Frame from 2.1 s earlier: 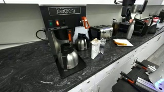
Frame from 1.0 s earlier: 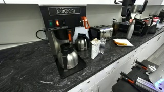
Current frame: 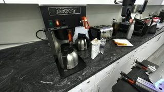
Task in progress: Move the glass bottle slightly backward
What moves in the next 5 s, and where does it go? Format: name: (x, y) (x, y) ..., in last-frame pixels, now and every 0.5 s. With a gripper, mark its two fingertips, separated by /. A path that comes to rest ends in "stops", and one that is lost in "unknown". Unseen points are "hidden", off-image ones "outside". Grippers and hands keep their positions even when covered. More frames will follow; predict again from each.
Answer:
gripper: (127, 21)/(124, 22) (127, 21)/(124, 22) (125, 21)/(121, 22) (118, 21)/(113, 22) (117, 21)/(113, 22) (111, 24)/(107, 25) (110, 25)/(106, 27) (108, 29)/(105, 31) (107, 33)/(104, 36) (107, 37)/(103, 39) (107, 39)/(103, 42)

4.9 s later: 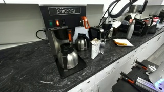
clear bottle: (102, 46) (102, 46) (103, 45) (105, 42) (108, 39) (109, 39) (110, 39) (110, 39) (109, 38) (106, 37) (102, 40)
gripper: (107, 39)/(103, 42) (106, 40)/(103, 43) (104, 41)/(102, 43) (103, 40)/(102, 41) (109, 35)/(107, 37) (112, 35)/(109, 36) (112, 35)/(109, 37) (112, 36)/(108, 36) (111, 35)/(107, 36) (109, 35)/(104, 35) (105, 37)/(101, 37)

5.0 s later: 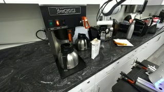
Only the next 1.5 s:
gripper: (105, 37)/(101, 37) (104, 38)/(100, 37) (105, 38)/(99, 38) (105, 36)/(97, 36)

